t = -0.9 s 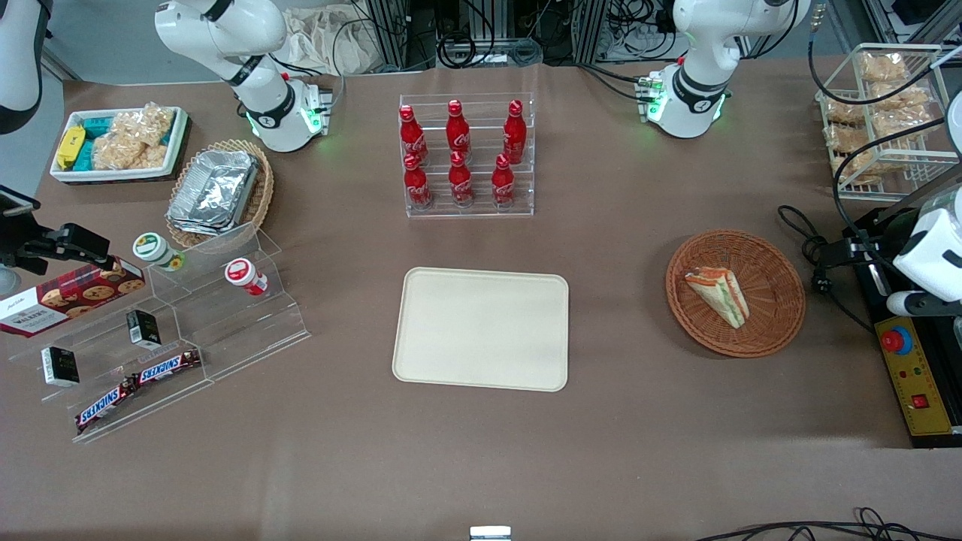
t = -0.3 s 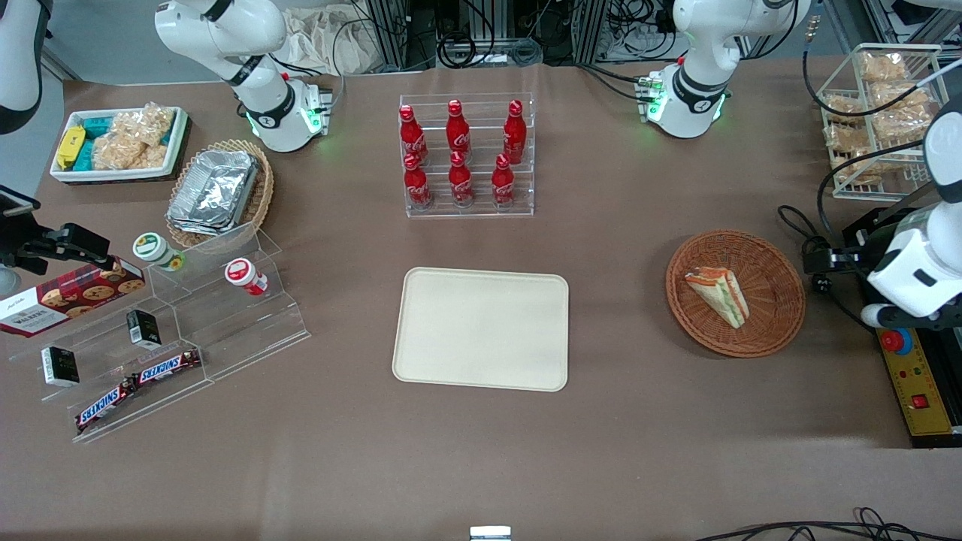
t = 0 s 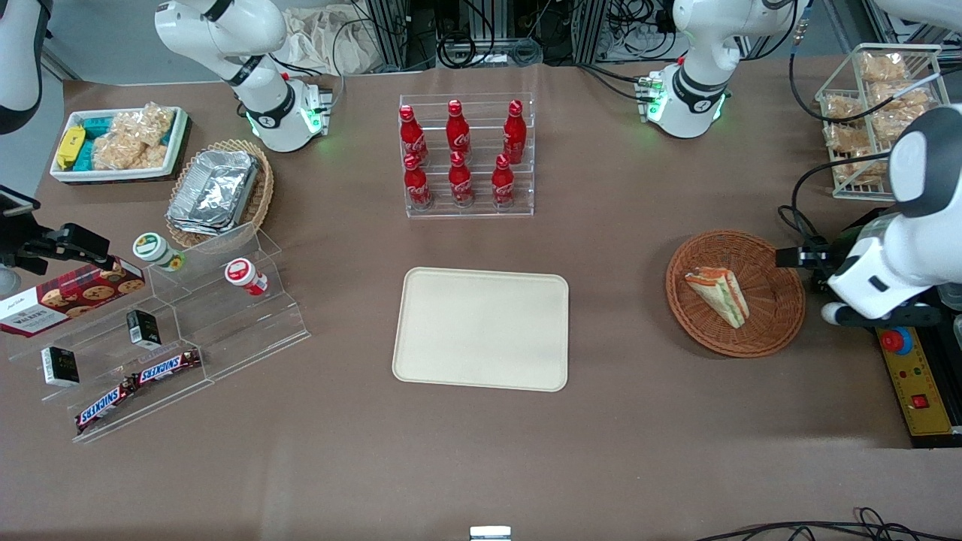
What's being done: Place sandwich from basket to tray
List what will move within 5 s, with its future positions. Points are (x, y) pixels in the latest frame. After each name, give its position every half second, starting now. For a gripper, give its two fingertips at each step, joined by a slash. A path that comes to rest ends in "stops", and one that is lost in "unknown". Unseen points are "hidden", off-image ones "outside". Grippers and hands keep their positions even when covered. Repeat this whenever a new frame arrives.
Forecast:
wrapped triangular sandwich: (720, 293) (720, 293) (720, 293) (720, 293) (721, 292) (726, 287) (733, 276) (657, 285) (601, 305) hidden hidden
gripper: (781, 263)/(837, 262) (749, 280)/(798, 272) (726, 287)/(766, 271) (718, 303)/(749, 279) (713, 306)/(738, 284) (726, 293)/(736, 284) (749, 280)/(755, 276) (659, 284)/(666, 282) (586, 307)/(594, 307) (540, 326)/(547, 326) (533, 334)/(540, 334)

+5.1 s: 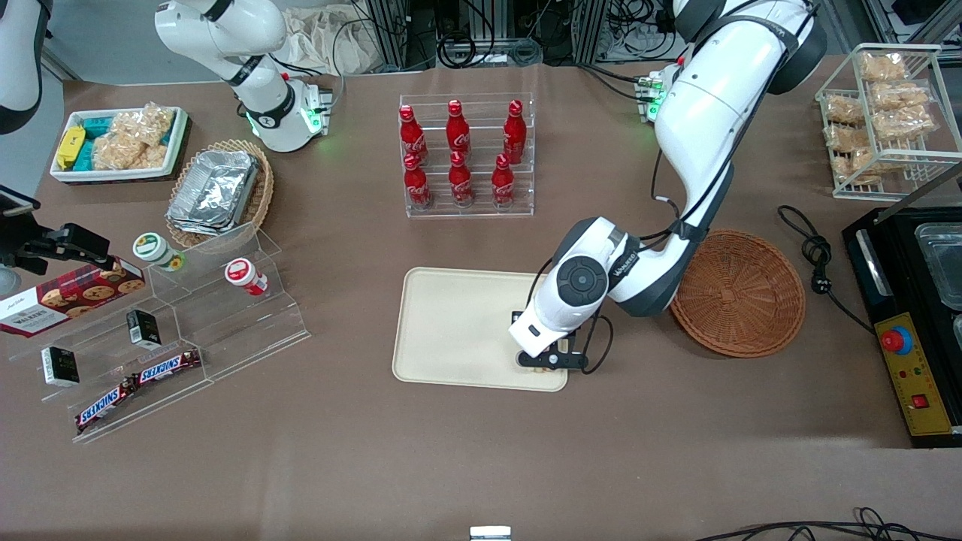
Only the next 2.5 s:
gripper: (533, 334)/(542, 335) (519, 333)/(556, 333) (541, 324)/(586, 320) (648, 285)/(704, 280) (746, 261)/(805, 251) (787, 249)/(849, 241)

